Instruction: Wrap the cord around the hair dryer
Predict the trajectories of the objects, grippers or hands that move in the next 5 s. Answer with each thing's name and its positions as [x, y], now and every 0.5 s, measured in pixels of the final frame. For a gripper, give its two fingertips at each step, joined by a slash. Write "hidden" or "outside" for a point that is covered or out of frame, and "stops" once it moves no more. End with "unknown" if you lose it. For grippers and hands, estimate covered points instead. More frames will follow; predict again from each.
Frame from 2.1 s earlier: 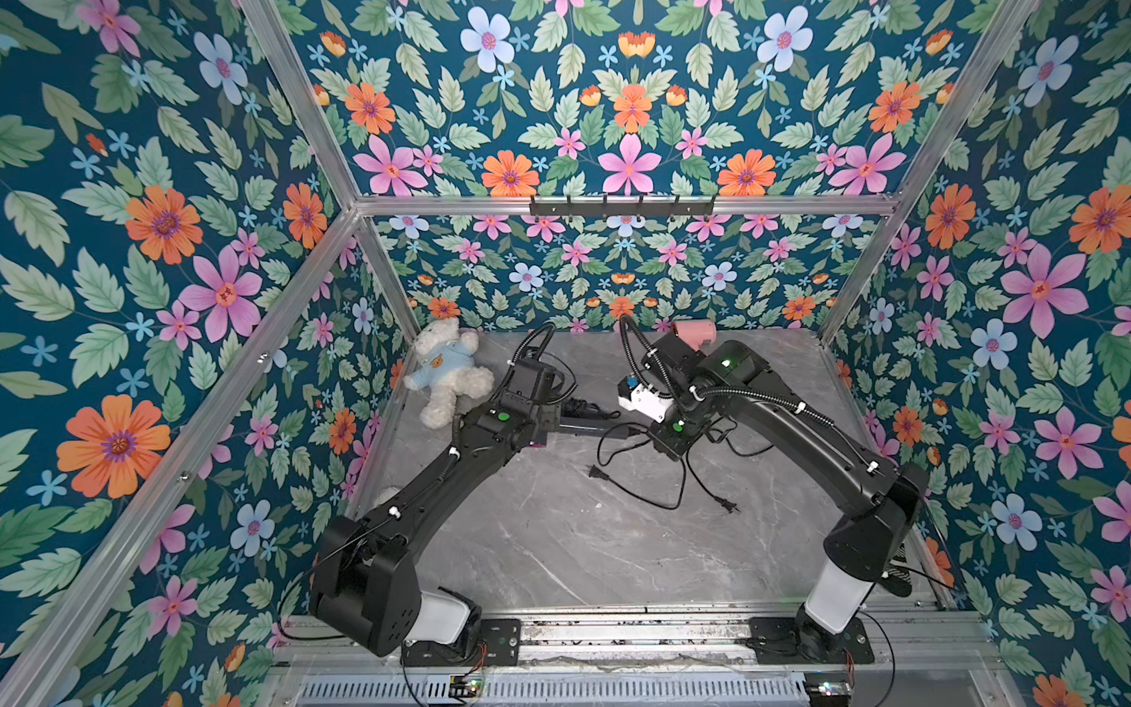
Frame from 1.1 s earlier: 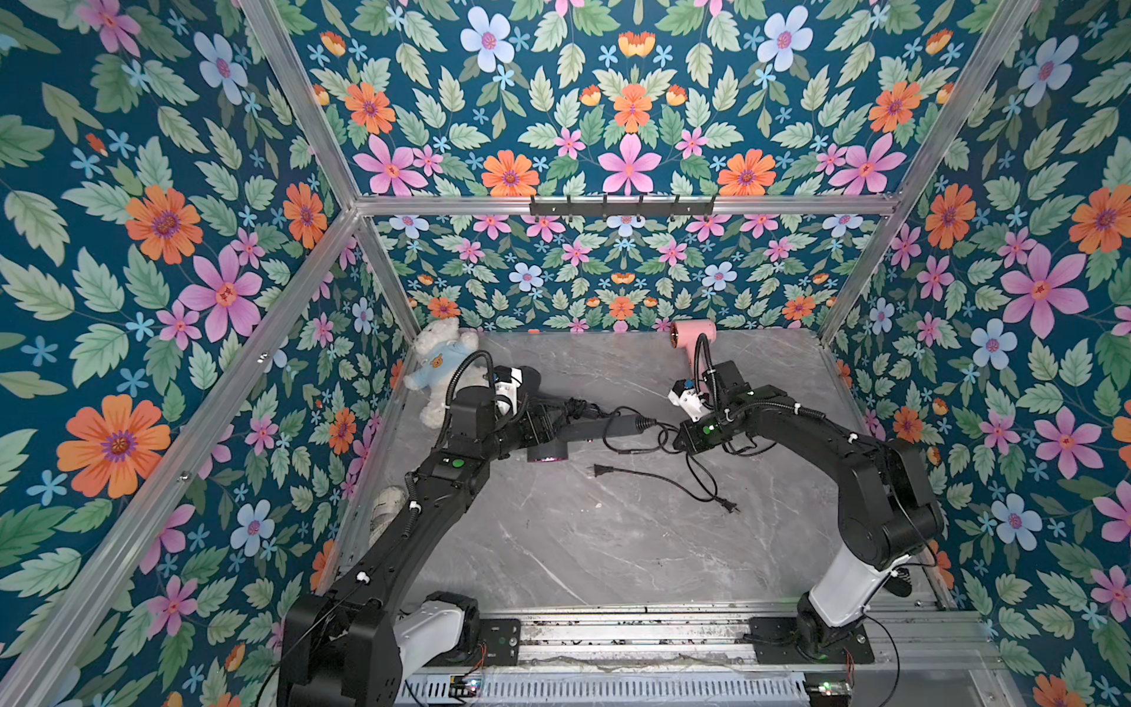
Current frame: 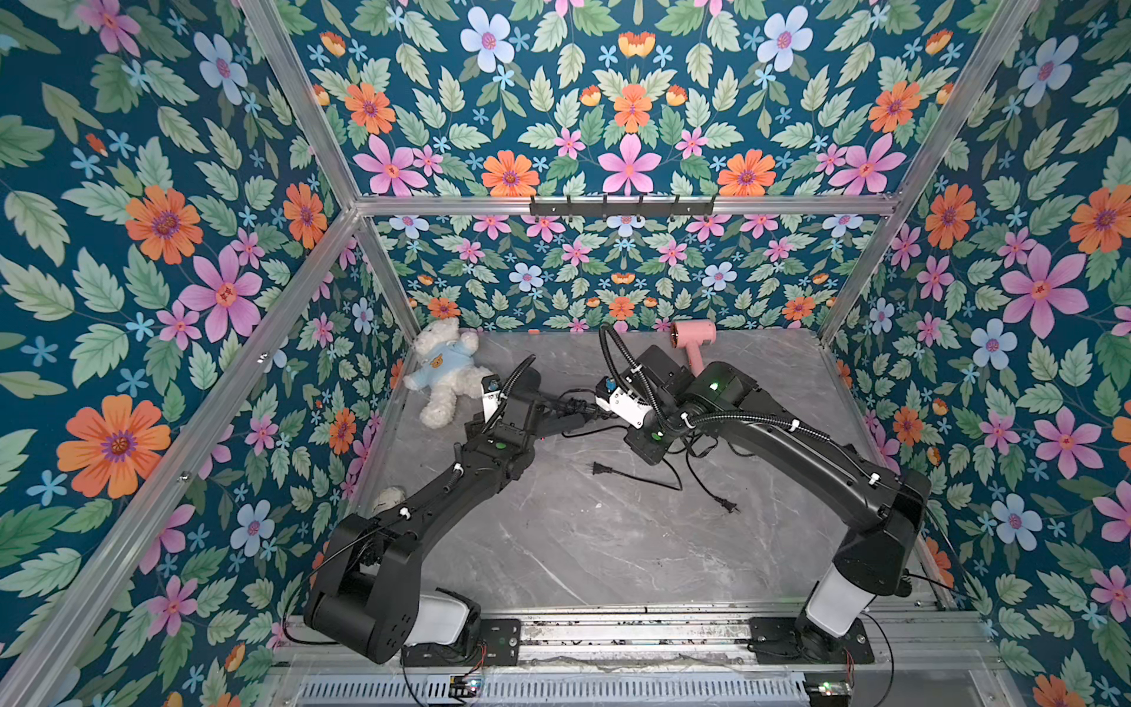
dark grey hair dryer: [546, 421] [550, 442] [573, 470] [566, 440] [540, 414] [543, 423] [572, 449] [586, 464] [587, 450] [580, 421] [564, 419]
black power cord: [629, 451] [624, 433] [638, 419] [640, 432] [612, 430] [616, 434] [638, 442] [642, 447] [650, 452] [642, 430] [625, 436]
robot's left gripper: [470, 426]/[505, 418] [480, 427]/[514, 427] [520, 430]/[554, 442] [518, 411]/[547, 409] [488, 416]/[515, 396] [466, 434]/[500, 421] [512, 425]/[547, 430] [560, 432]/[590, 449] [553, 415]/[582, 421] [536, 422]/[562, 407] [505, 430]/[534, 410]
robot's right gripper: [633, 444]/[634, 442] [634, 397]/[635, 395] [679, 358]/[680, 357] [683, 416]/[685, 415] [656, 479]/[658, 478] [643, 466]/[644, 464] [653, 402]/[654, 400] [654, 408]/[655, 407] [649, 433]/[650, 432] [648, 439]/[649, 439] [621, 467]/[622, 466]

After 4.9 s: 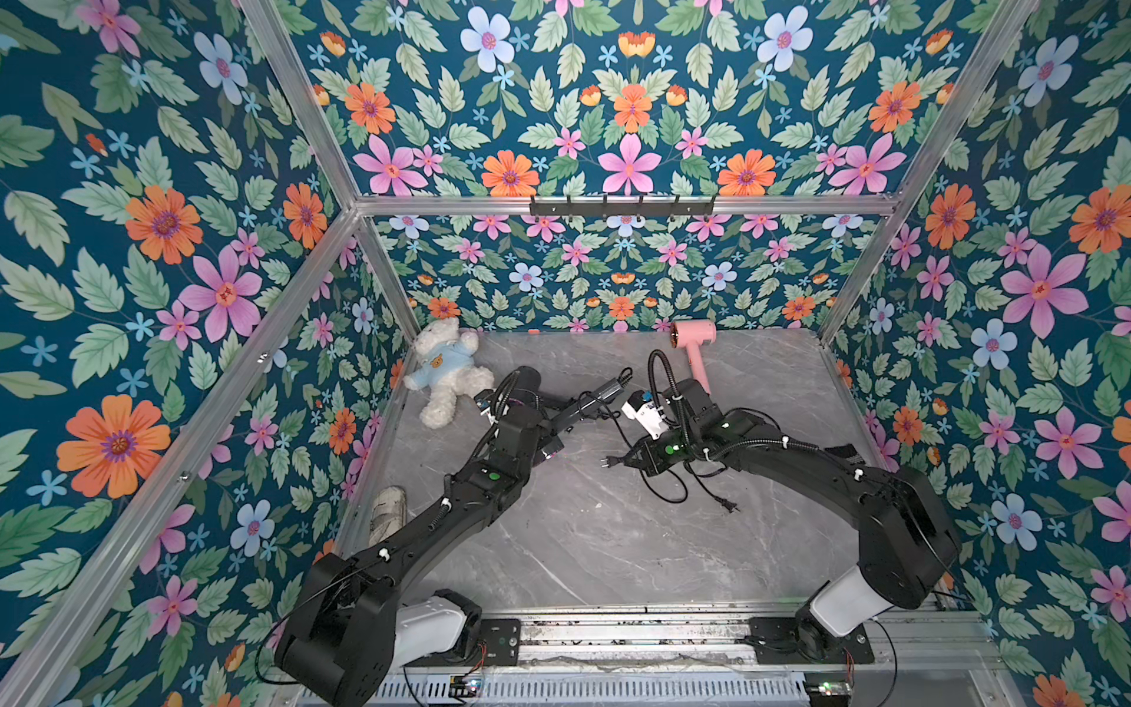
dark grey hair dryer: [565, 417] [558, 424] [585, 449] [606, 467] [610, 463] [599, 442] [599, 443] [592, 436] [560, 412] [549, 415] [553, 438]
black power cord: [624, 433] [631, 445] [642, 447] [657, 467] [661, 466] [657, 455] [656, 457] [644, 460] [620, 456] [618, 437] [625, 442]
robot's left gripper: [511, 427]/[538, 408] [503, 423]/[537, 410] [531, 418]/[567, 424] [572, 428]/[603, 444] [576, 432]/[605, 439] [563, 423]/[592, 422] [563, 425]/[592, 423] [557, 425]/[585, 418] [492, 426]/[522, 407] [462, 433]/[493, 412] [491, 420]/[527, 422]
robot's right gripper: [625, 462]/[626, 461] [626, 456]/[627, 455] [656, 434]/[657, 433] [647, 451]/[648, 450] [653, 429]/[660, 425] [660, 431]/[677, 428] [667, 436]/[680, 437] [666, 448]/[667, 448] [640, 484]/[641, 484] [623, 447]/[624, 446] [635, 398]/[636, 397]

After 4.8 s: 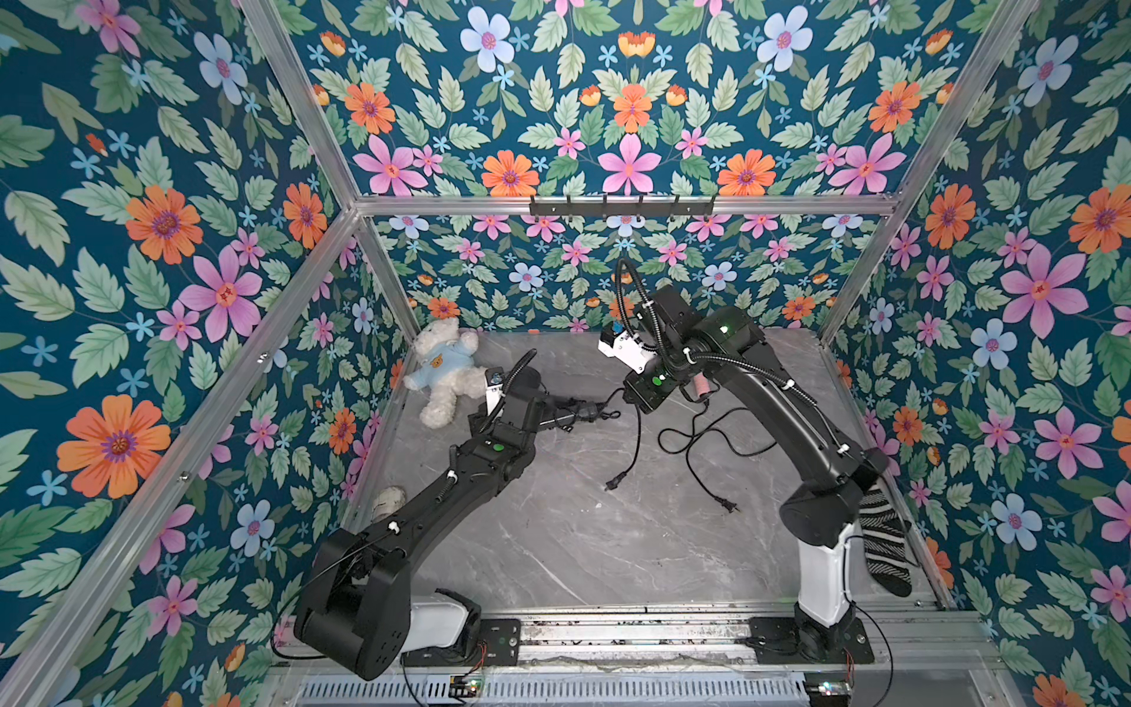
dark grey hair dryer: [543, 417] [569, 470] [596, 477] [603, 472] [596, 452] [583, 425] [590, 410] [596, 405] stops
black power cord: [617, 426] [636, 467] [634, 477] [638, 479] [637, 467] [620, 433] [635, 410] stops
robot's left gripper: [476, 417]/[511, 409] [530, 440]/[562, 451] [570, 447]/[597, 458] [578, 449]/[604, 457] [559, 421]/[589, 425] [538, 413]/[566, 403] [542, 396]/[572, 387] [555, 389]/[588, 385] [556, 382]/[591, 382] [558, 382]/[593, 382] [566, 375]/[601, 375]
robot's right gripper: [627, 399]/[628, 397] [646, 408]/[647, 407] [621, 414]/[622, 412] [614, 417]/[615, 416] [629, 439]/[630, 439] [623, 441]/[632, 440] [639, 442]/[650, 437] [631, 433]/[634, 425] [620, 433]/[624, 420] [609, 435]/[612, 422] [601, 432]/[604, 421]

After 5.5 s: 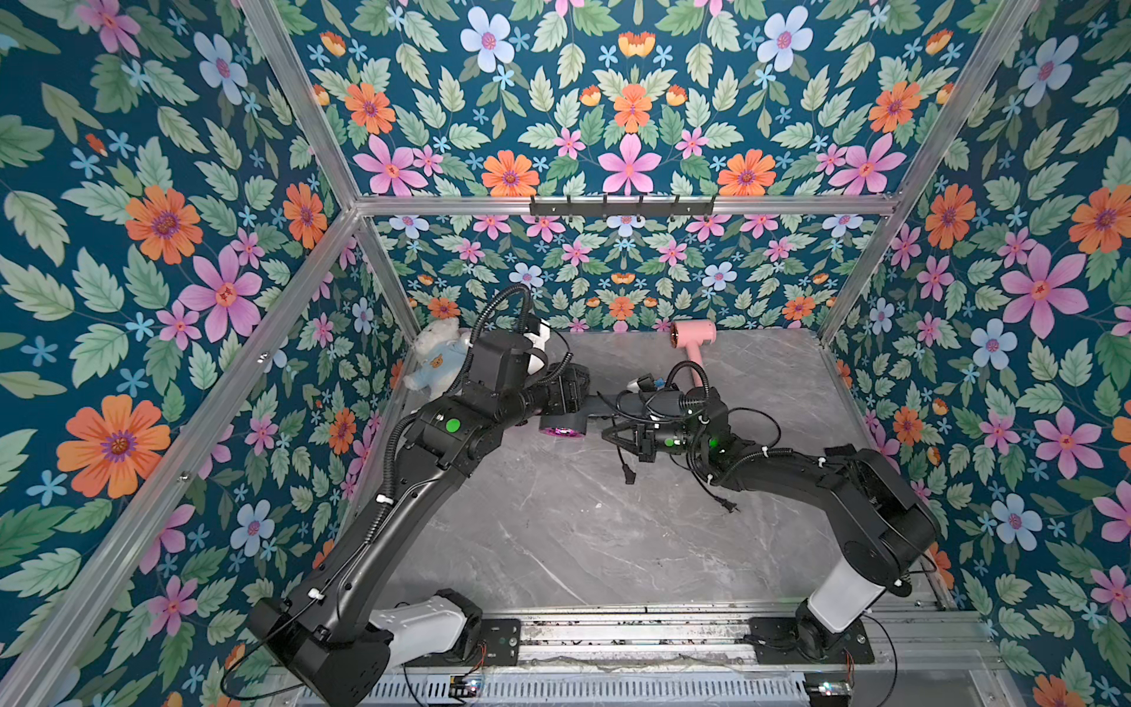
dark grey hair dryer: [592, 401] [561, 395] [550, 404] [578, 445] [604, 471] [608, 455] [609, 429] [619, 432] [621, 438] [619, 444] [615, 453]
black power cord: [631, 417] [613, 415] [606, 420] [626, 455] [646, 479] [642, 470] [641, 462] [654, 475] [658, 481] stops
robot's left gripper: [552, 379]/[588, 377] [504, 385]/[539, 373] [479, 405]/[515, 392] [523, 407]/[558, 413] [574, 434]/[603, 451] [587, 427]/[598, 430] [573, 416]/[576, 416] [578, 396]/[617, 410] [599, 382]/[631, 402] [598, 415]/[629, 434] [595, 424]/[621, 438]
robot's right gripper: [603, 434]/[603, 433] [609, 464]/[610, 464] [615, 461]/[616, 460] [634, 432]/[636, 431] [632, 445]/[633, 444] [626, 446]/[627, 446] [644, 467]/[645, 467] [648, 487]/[650, 487] stops

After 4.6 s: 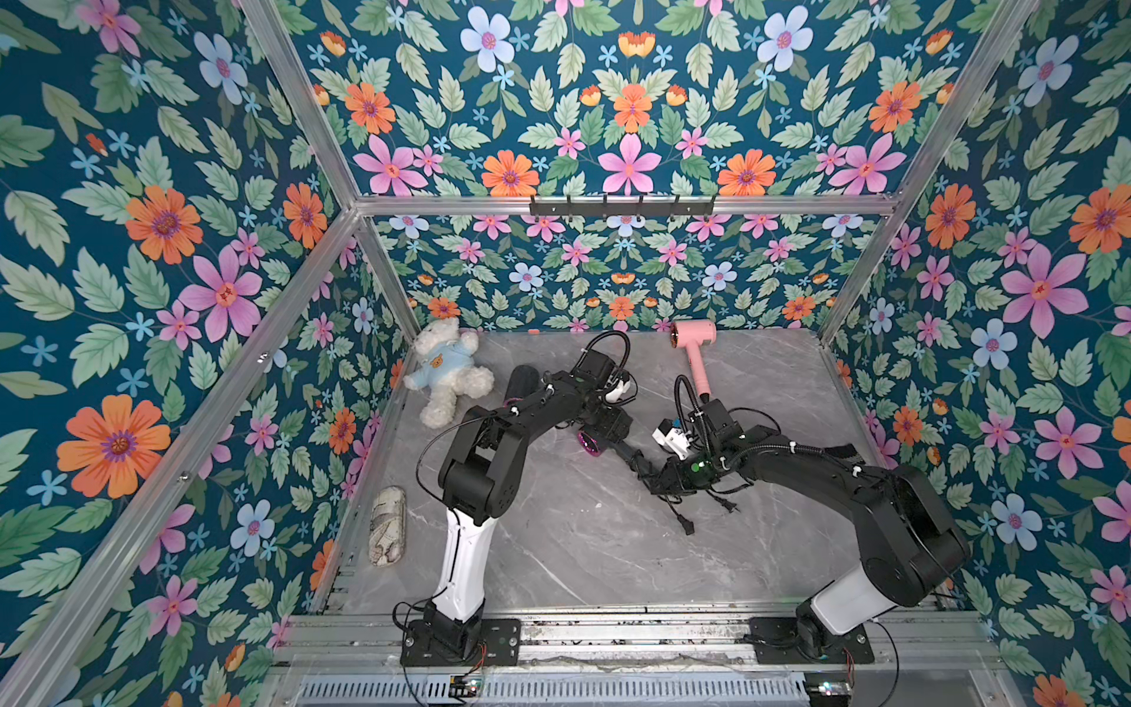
dark grey hair dryer: [619, 445] [614, 456] [610, 466] [601, 471] [589, 471] [577, 472] [573, 472] stops
black power cord: [659, 484] [660, 489] [661, 493] [655, 496] [645, 499] [635, 501] [629, 502] stops
robot's left gripper: [595, 416]/[626, 435] [596, 426]/[621, 439] [591, 434]/[616, 446] [576, 455]/[602, 470] [554, 455]/[582, 467] [541, 457]/[570, 467] stops
robot's right gripper: [651, 491]/[652, 491] [654, 490]/[655, 490] [650, 473]/[652, 473] [653, 479]/[661, 476] [696, 505]/[708, 498] [690, 539]/[700, 520] [684, 551]/[691, 531] [690, 550]/[698, 533] [683, 547]/[691, 530] [673, 553]/[684, 530] [679, 546]/[684, 535]

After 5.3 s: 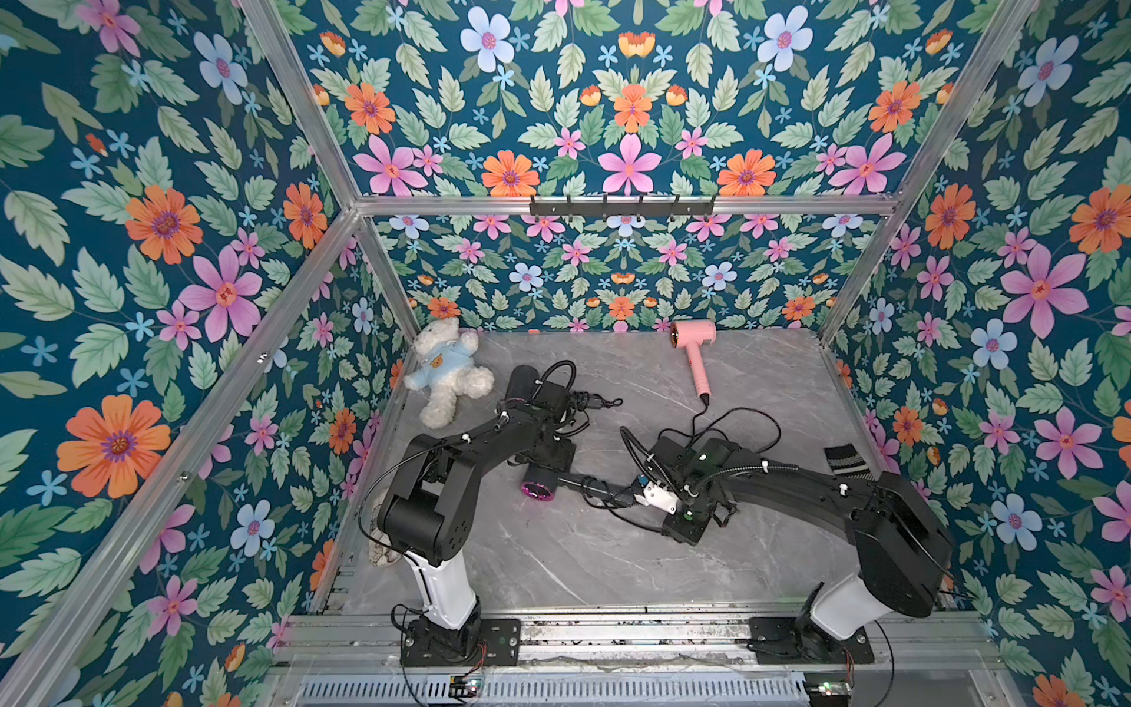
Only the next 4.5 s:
dark grey hair dryer: [569, 475] [566, 475] [563, 474] [560, 474] [560, 471] [559, 469] [560, 470] [568, 485] [577, 500] [583, 513]
black power cord: [624, 504] [621, 501] [619, 499] [617, 497] [615, 491] [613, 485] [612, 483] [616, 494] [619, 505] [622, 514]
robot's left gripper: [534, 459]/[564, 466] [533, 450]/[565, 454] [525, 444]/[558, 449] [520, 450]/[552, 458] [518, 454]/[550, 456] [520, 453]/[552, 455] [518, 452]/[551, 454] [533, 450]/[565, 446] [528, 450]/[561, 456] [562, 480]/[588, 490]
robot's right gripper: [679, 540]/[683, 532] [647, 529]/[651, 520] [627, 503]/[631, 494] [654, 475]/[654, 474] [663, 513]/[674, 495] [659, 526]/[668, 509] [665, 522]/[669, 513] [639, 534]/[643, 525] [626, 497]/[630, 488] [634, 477]/[637, 470]

